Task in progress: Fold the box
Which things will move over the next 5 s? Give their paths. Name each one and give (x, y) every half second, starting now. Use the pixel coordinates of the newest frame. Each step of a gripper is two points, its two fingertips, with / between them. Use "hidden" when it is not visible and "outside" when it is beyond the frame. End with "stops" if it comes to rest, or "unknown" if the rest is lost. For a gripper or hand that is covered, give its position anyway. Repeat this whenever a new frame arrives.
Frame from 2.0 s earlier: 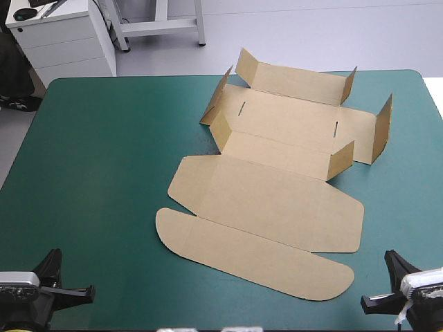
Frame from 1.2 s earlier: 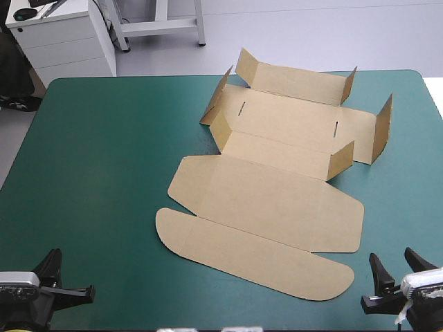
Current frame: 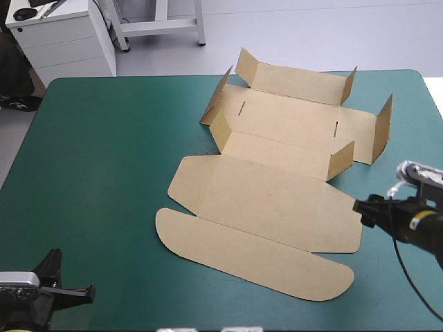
brown cardboard box: (275, 179) (275, 179) (275, 179) (274, 181) (266, 191) (259, 202) (251, 210) (245, 214) (238, 218) stops
left gripper: (54, 250)/(59, 250) (54, 250)/(59, 250) (54, 250)/(59, 250) (54, 250)/(59, 250) (54, 250)/(59, 250) (54, 250)/(59, 250) (54, 250)/(59, 250) (54, 250)/(59, 250) (54, 250)/(59, 250) (54, 250)/(59, 250) (39, 250)/(73, 249)
right gripper: (365, 219)/(393, 224) (347, 155)/(380, 167) (340, 158)/(367, 169) (330, 161)/(352, 170) (305, 152)/(320, 158) (281, 142)/(287, 146) (261, 139)/(263, 143) (250, 147)/(250, 152) (239, 155)/(237, 162) (247, 142)/(255, 127) (279, 155)/(299, 134)

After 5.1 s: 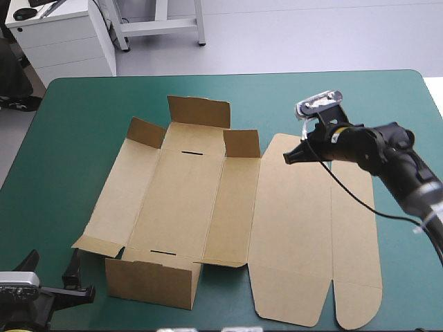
brown cardboard box: (237, 219) (237, 219) (237, 219) (237, 219) (237, 219) (238, 219) (239, 219) (240, 219) (245, 219) (250, 218) (254, 219)
left gripper: (35, 250)/(78, 249) (30, 231)/(76, 231) (45, 184)/(87, 184) (73, 191)/(99, 190) (101, 201)/(113, 199) (115, 212)/(132, 210) (120, 216)/(129, 217) (125, 215)/(127, 217) (143, 185)/(145, 184) (160, 155)/(162, 152) (177, 129)/(178, 125)
right gripper: (289, 160)/(312, 140) (331, 191)/(336, 189) (344, 220)/(348, 218) (344, 229)/(348, 226) (344, 236)/(348, 234) (349, 241)/(353, 238) (347, 246)/(352, 243) stops

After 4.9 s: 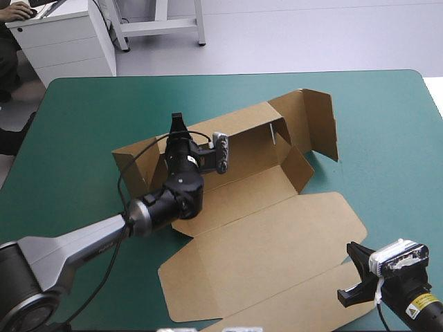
brown cardboard box: (255, 218) (252, 226) (253, 233) (253, 233) (253, 232) (253, 232) (253, 232) (253, 232) (253, 232) (250, 234) (250, 234)
left gripper: (176, 128)/(177, 123) (183, 139)/(183, 134) (191, 144)/(192, 139) (194, 145)/(194, 140) stops
right gripper: (347, 245)/(352, 242) (347, 245)/(352, 242) (347, 245)/(352, 242) (344, 248)/(354, 243) (335, 244)/(363, 235) (344, 173)/(375, 166) (353, 110)/(385, 110) (349, 100)/(382, 104) (339, 142)/(370, 146) (341, 164)/(367, 167) (325, 176)/(348, 182)

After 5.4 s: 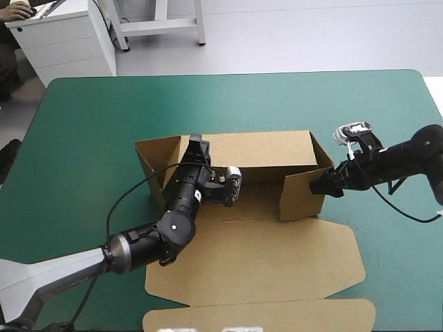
brown cardboard box: (249, 234) (249, 234) (245, 234) (241, 233) (245, 230) (249, 226) (250, 220) (248, 211) (247, 202) (247, 204) (246, 208)
left gripper: (195, 145)/(196, 140) (195, 145)/(196, 140) (193, 144)/(193, 139) (190, 144)/(192, 138) (194, 147)/(200, 139) (197, 150)/(208, 139) (191, 142)/(201, 139) (178, 126)/(183, 138) (165, 109)/(165, 137) (51, 120)/(54, 138) (60, 162)/(64, 184)
right gripper: (311, 185)/(332, 194) (296, 193)/(321, 194) (290, 190)/(312, 187) (293, 178)/(305, 176) (296, 170)/(305, 168) (299, 162)/(305, 160) (298, 153)/(303, 151) (295, 143)/(299, 142) (291, 133)/(295, 132) stops

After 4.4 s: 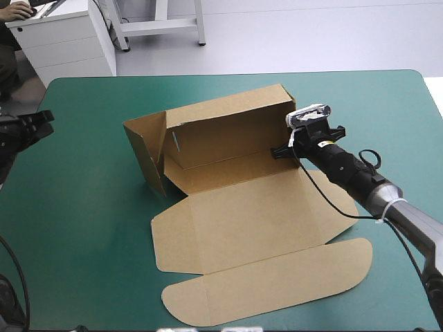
brown cardboard box: (247, 203) (245, 209) (251, 202) (258, 240) (257, 239) (259, 240) stops
left gripper: (50, 113)/(53, 129) (59, 161)/(64, 184) (64, 165)/(68, 186) (64, 161)/(73, 181) (67, 162)/(74, 181) (69, 161)/(75, 181) (69, 162)/(75, 181) (69, 162)/(75, 181) (73, 161)/(79, 180) stops
right gripper: (290, 133)/(294, 132) (289, 135)/(294, 134) (305, 125)/(310, 124) (311, 168)/(315, 167) (307, 169)/(311, 168) (300, 167)/(307, 166) (294, 159)/(311, 154) (290, 154)/(315, 147) (290, 165)/(317, 157) (286, 176)/(315, 168) (299, 176)/(308, 173)

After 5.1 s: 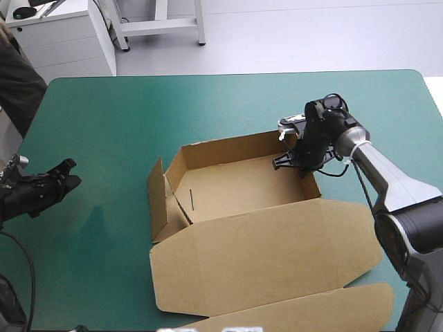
brown cardboard box: (260, 240) (265, 219) (264, 209) (254, 202) (246, 201) (260, 194) (266, 196) (271, 197) (270, 195) (270, 191) (269, 188)
left gripper: (74, 162)/(80, 180) (77, 164)/(84, 181) (82, 169)/(86, 181) (102, 169)/(105, 174) (132, 176)/(133, 179) (161, 162)/(162, 166) (176, 151)/(177, 156) (191, 140)/(192, 146) (198, 134)/(199, 141) (205, 132)/(205, 141) (205, 131)/(210, 138)
right gripper: (301, 176)/(307, 174) (312, 137)/(317, 136) (324, 128)/(329, 126) (320, 122)/(325, 120) (309, 121)/(314, 119) (316, 116)/(321, 114) (317, 116)/(322, 114) (318, 116)/(322, 114) (317, 114)/(321, 113) (317, 111)/(322, 110) (318, 109)/(323, 108)

